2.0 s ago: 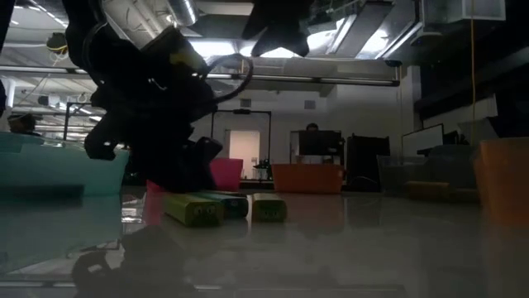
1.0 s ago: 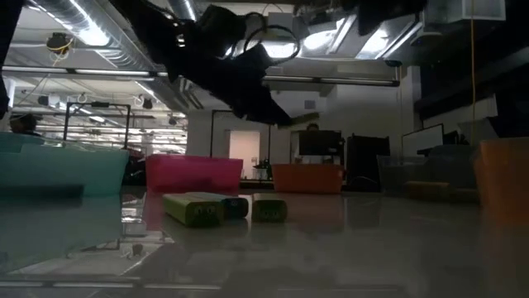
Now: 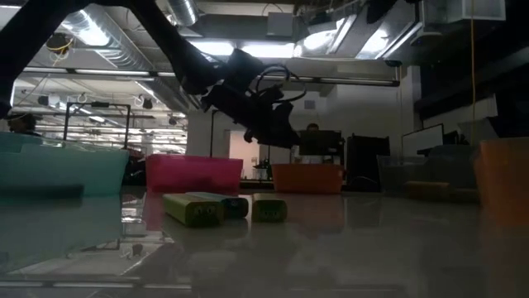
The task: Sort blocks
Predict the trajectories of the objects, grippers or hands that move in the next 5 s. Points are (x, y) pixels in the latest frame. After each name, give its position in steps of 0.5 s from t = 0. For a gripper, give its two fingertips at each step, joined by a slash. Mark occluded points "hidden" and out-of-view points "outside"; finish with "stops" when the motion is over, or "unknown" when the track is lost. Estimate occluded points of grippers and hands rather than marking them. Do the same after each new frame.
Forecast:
green block: (269, 208) (269, 208) (269, 208) (270, 192) (273, 172) (279, 154) (301, 149) hidden hidden hidden hidden
robot's left gripper: (294, 146)/(302, 144) (254, 118)/(259, 114) (195, 84)/(199, 73) (182, 61)/(181, 43) (161, 37)/(147, 13) (158, 38)/(141, 16) (194, 32)/(183, 10) (212, 72)/(204, 58) (220, 139)/(202, 132) (212, 197)/(183, 196) (209, 203)/(180, 200)
robot's right gripper: (348, 1)/(372, 23) (271, 66)/(301, 84) (243, 153)/(278, 165) (254, 196)/(288, 203) (264, 215)/(276, 216) (269, 154)/(279, 155) (299, 154)/(305, 153) (303, 160)/(314, 160) (291, 158)/(304, 158) (278, 153)/(293, 155) (295, 137)/(313, 139)

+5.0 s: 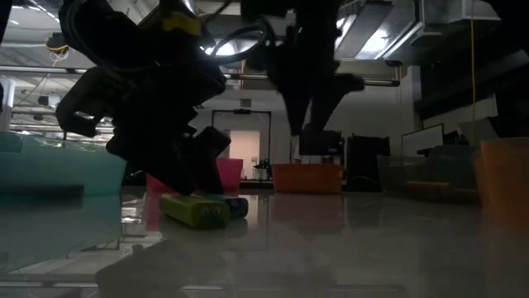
blue block: (219, 204) (221, 204) (223, 204) (227, 200) (243, 177) (251, 150) (226, 136) (206, 147) (198, 154) (189, 172) (184, 184)
robot's left gripper: (209, 203)/(180, 200) (220, 199)/(200, 193) (219, 198)/(195, 193) (222, 207)/(193, 212) (216, 210)/(202, 210) (231, 156)/(226, 151) (211, 135)/(213, 135) (192, 146)/(196, 146) (180, 153)/(184, 153) (176, 154)/(183, 154) (185, 150)/(193, 144)
robot's right gripper: (295, 137)/(313, 139) (317, 99)/(336, 102) (317, 100)/(336, 103) (317, 100)/(336, 103) (317, 100)/(336, 103) (322, 98)/(342, 102) (281, 65)/(305, 80) (203, 68)/(232, 90) (180, 103)/(214, 126) (179, 96)/(216, 123) (176, 134)/(212, 153)

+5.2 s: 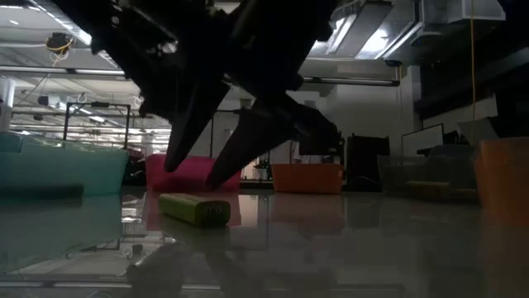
green block: (194, 209) (200, 209) (200, 176) (199, 143) (241, 98) (287, 120) (301, 140) hidden hidden hidden hidden
robot's left gripper: (188, 130)/(195, 123) (160, 65)/(162, 51) (96, 12)/outside (113, 5)/outside (133, 24)/outside (143, 84)/(133, 67) (144, 89)/(136, 75) (145, 101)/(137, 88) (148, 104)/(146, 93) stops
robot's right gripper: (171, 164)/(209, 181) (177, 211)/(215, 221) (195, 210)/(211, 213) (189, 144)/(201, 149) (235, 95)/(242, 98) (281, 120)/(287, 121) (295, 141)/(301, 141) (300, 153)/(311, 152) (301, 109)/(312, 111) (318, 71)/(324, 79) (364, 59)/(369, 72)

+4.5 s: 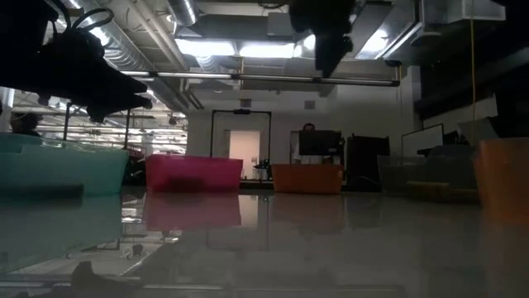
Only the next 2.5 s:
robot's right gripper: (318, 71)/(324, 79) (364, 59)/(369, 72) (388, 83)/(376, 105) (417, 110)/(397, 131) (459, 105)/(430, 128) (469, 46)/(435, 72)

